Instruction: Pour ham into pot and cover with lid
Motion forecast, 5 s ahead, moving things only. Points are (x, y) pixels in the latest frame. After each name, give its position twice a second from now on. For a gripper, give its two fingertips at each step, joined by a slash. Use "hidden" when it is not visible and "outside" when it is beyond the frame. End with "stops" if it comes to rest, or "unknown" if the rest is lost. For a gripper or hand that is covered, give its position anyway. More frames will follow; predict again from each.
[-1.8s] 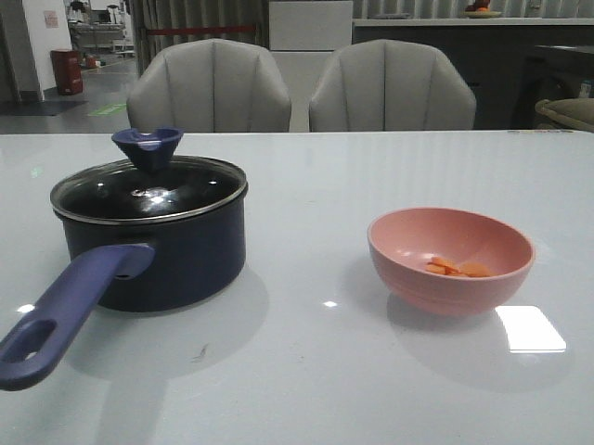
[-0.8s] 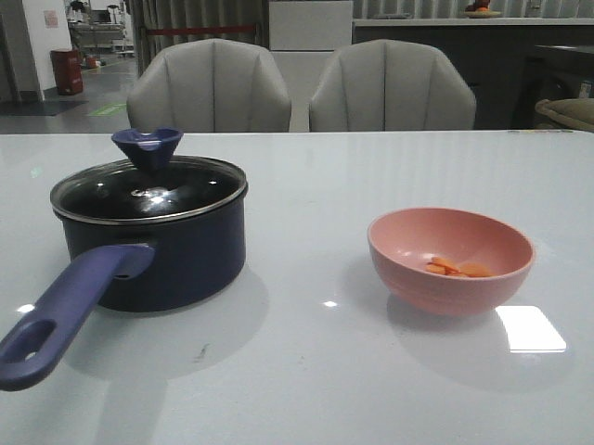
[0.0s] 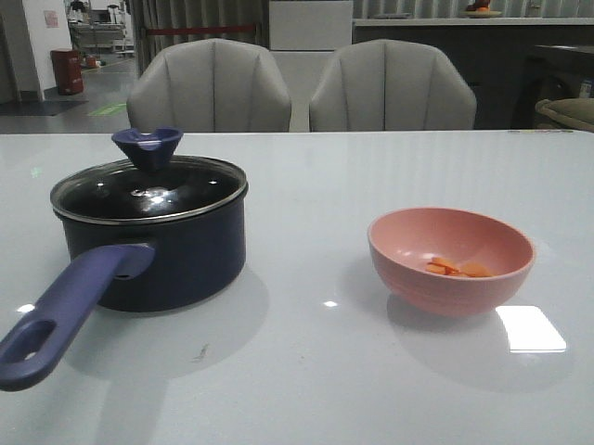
glass lid with blue knob: (148, 183) (148, 183) (148, 183) (148, 183) (148, 183) (149, 183) (149, 184) (148, 157) (92, 193) (36, 231) (3, 256)
left gripper: outside outside outside (41, 88)/(137, 80) (98, 125)/(194, 125) (107, 149)/(198, 151) (113, 165)/(194, 165) (111, 138)/(194, 135) outside outside outside

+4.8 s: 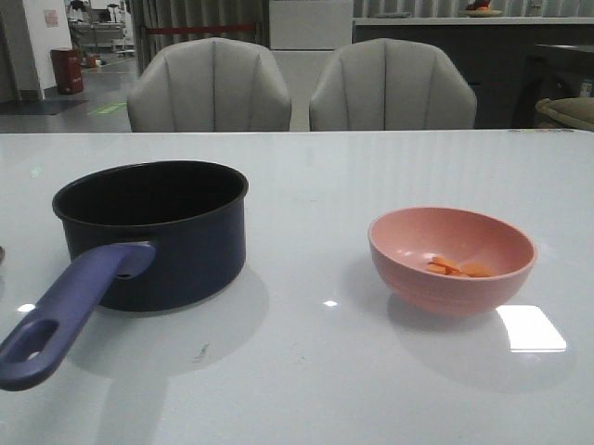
glass lid with blue knob: (1, 254) (6, 261) (7, 265) stops

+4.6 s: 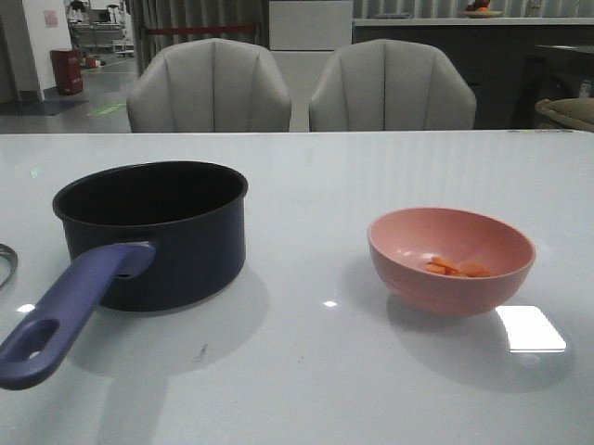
pink bowl: (451, 261) (446, 256) (440, 252) (418, 221) (244, 119) (172, 91) (160, 94) (145, 99) (130, 104) (127, 70) (264, 93)
orange ham slices: (458, 271) (451, 266) (445, 262) (421, 230) hidden (164, 109) (167, 144) hidden hidden hidden hidden
right gripper: outside outside (485, 253)/(513, 252) (463, 215)/(492, 211) (298, 108)/(325, 105) (228, 85)/(252, 83) (174, 92)/(218, 100) (163, 119)/(201, 127) (152, 146)/(184, 154) (154, 72)/(197, 79) (317, 89)/(349, 87)

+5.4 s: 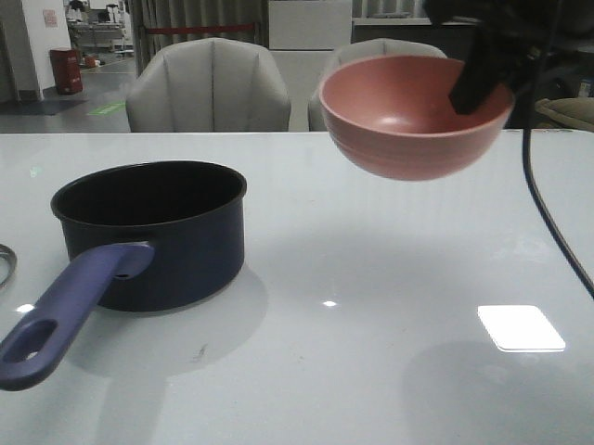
pink bowl: (416, 116) (422, 225) (424, 257) (419, 259) stops
right gripper: (461, 110)/(497, 104) (469, 219)/(502, 212) (458, 212)/(511, 213) (485, 82)/(543, 91) outside outside outside outside outside outside outside

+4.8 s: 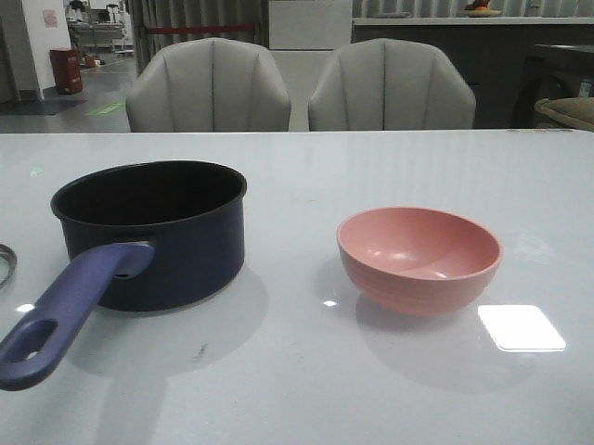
glass lid with blue knob: (7, 265) (7, 265) (8, 254) (11, 201) (15, 148) (35, 127) (78, 149) (121, 170) (147, 182) stops
left gripper: outside outside outside outside outside outside outside outside (122, 130)/(190, 135) (123, 66)/(195, 64) outside

